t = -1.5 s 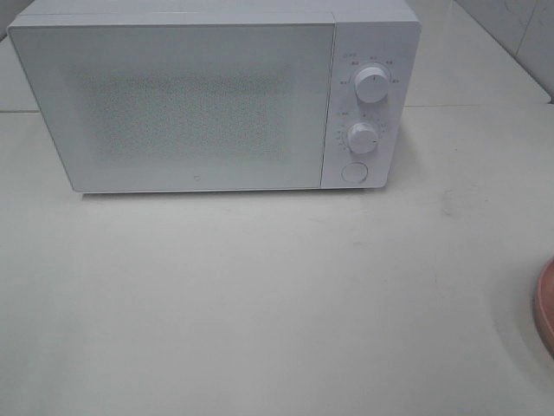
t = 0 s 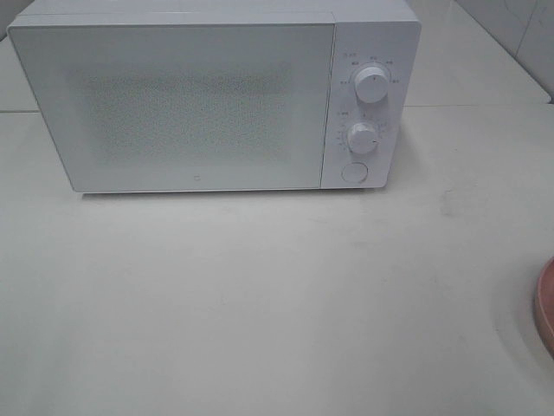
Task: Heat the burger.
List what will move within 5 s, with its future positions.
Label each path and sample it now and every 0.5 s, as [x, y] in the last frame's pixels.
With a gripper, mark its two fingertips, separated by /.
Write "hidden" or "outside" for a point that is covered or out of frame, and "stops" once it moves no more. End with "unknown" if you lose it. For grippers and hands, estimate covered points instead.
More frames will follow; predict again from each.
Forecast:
black robot gripper: outside outside outside [516, 91]/[520, 89] [475, 122]/[479, 120] [434, 152]/[438, 150] [404, 167]/[408, 165] [382, 171]/[386, 169] [386, 181]/[389, 182] [388, 198]/[390, 202] [376, 203]/[377, 207]

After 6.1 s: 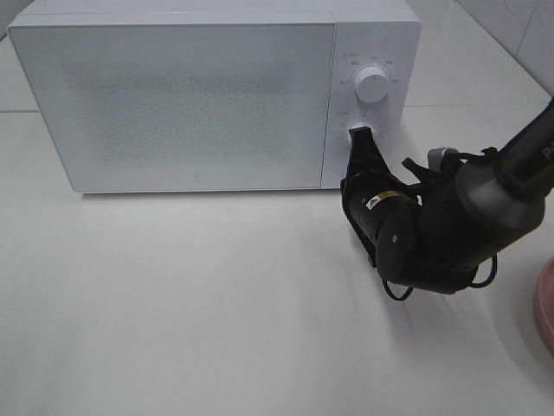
white microwave door: [182, 109] [182, 109] [182, 109] [182, 109] [168, 135] [145, 165] [122, 186] stops
black robot gripper: [356, 181]/[356, 185] [355, 177]/[355, 182] [355, 173]/[355, 178] [355, 172]/[355, 176] [353, 169]/[353, 173] [353, 169]/[353, 174] [354, 170]/[354, 174] [356, 177]/[357, 181] [359, 186]/[360, 190] [359, 229]/[362, 233] [401, 273]/[408, 275]

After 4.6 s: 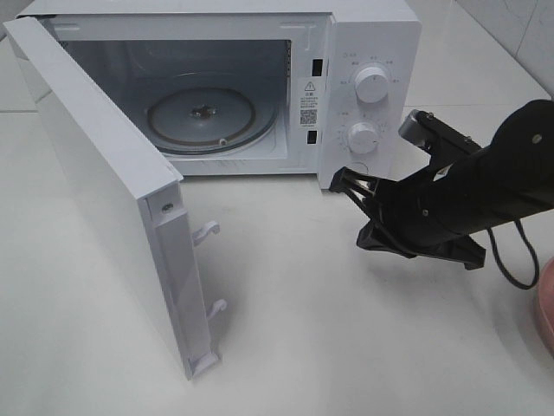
black robot gripper: [358, 240]/[363, 244] [412, 281]/[419, 283] [456, 299]/[473, 300] [494, 302]/[525, 302] [526, 301]/[552, 300] [512, 319]/[552, 316] [500, 334]/[552, 328] [511, 345]/[552, 336] [545, 342]/[552, 334] [548, 334]/[552, 326] [549, 326]/[552, 318]

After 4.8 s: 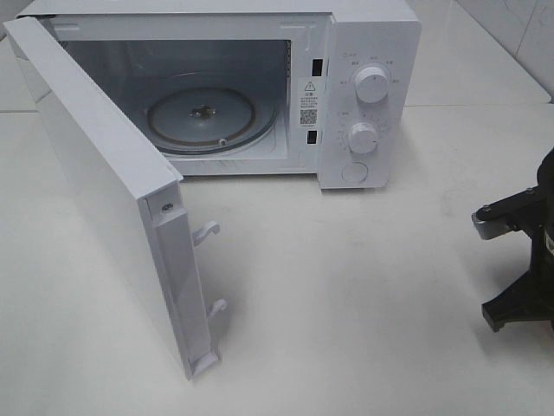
pink plate: hidden hidden hidden hidden [551, 252] [538, 236] [524, 220] [489, 202] [449, 198] [403, 201] [375, 210]
burger: hidden hidden hidden hidden hidden hidden [525, 170] [490, 158] [440, 153] [382, 153] [353, 166]
black robot gripper: [551, 329]/[552, 322] [547, 321]/[552, 313] [552, 301]/[552, 293] [552, 306]/[552, 297] [552, 296]/[552, 286] [541, 283]/[542, 272] [529, 269]/[532, 258] [508, 250]/[511, 239] [490, 246]/[493, 235] [462, 241]/[465, 231] [446, 242]/[449, 232]

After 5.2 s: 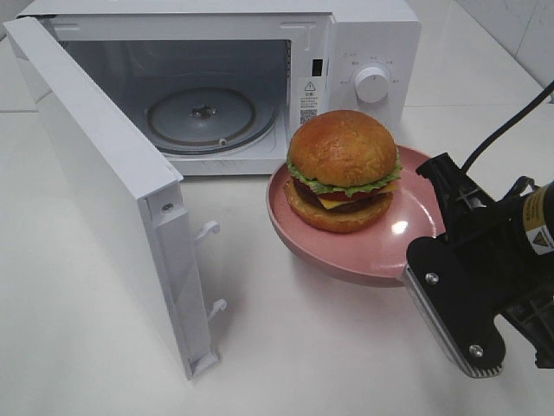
pink plate: [364, 213] [348, 221] [332, 207] [304, 199] [280, 184] [254, 163] [229, 149] [214, 140] [203, 121] [194, 106] [194, 109]
burger: [342, 171] [322, 183] [307, 169] [278, 162] [254, 151] [229, 132] [207, 119] [194, 111] [186, 92] [181, 76] [182, 80]
black robot gripper: [440, 243]/[442, 232] [430, 249]/[432, 239] [415, 232]/[417, 222] [379, 221]/[382, 211] [346, 201]/[349, 191] [311, 175]/[314, 166] [280, 157]/[283, 149] [259, 146]/[262, 137] [243, 128]/[245, 120] [230, 116]/[232, 108] [224, 123]/[226, 115]

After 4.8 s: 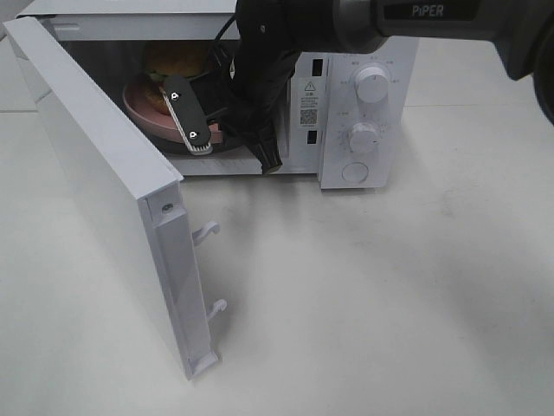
pink plate: [191, 107] [199, 114] stops
burger: [179, 76] [186, 85] stops
black robot gripper: [224, 118]/[226, 110] [224, 131]/[226, 123] [223, 138]/[224, 114] [225, 150]/[224, 101] [231, 160]/[229, 89] [249, 161]/[248, 80] [280, 164]/[285, 82] [311, 174]/[326, 91] [337, 183]/[359, 98] outside outside

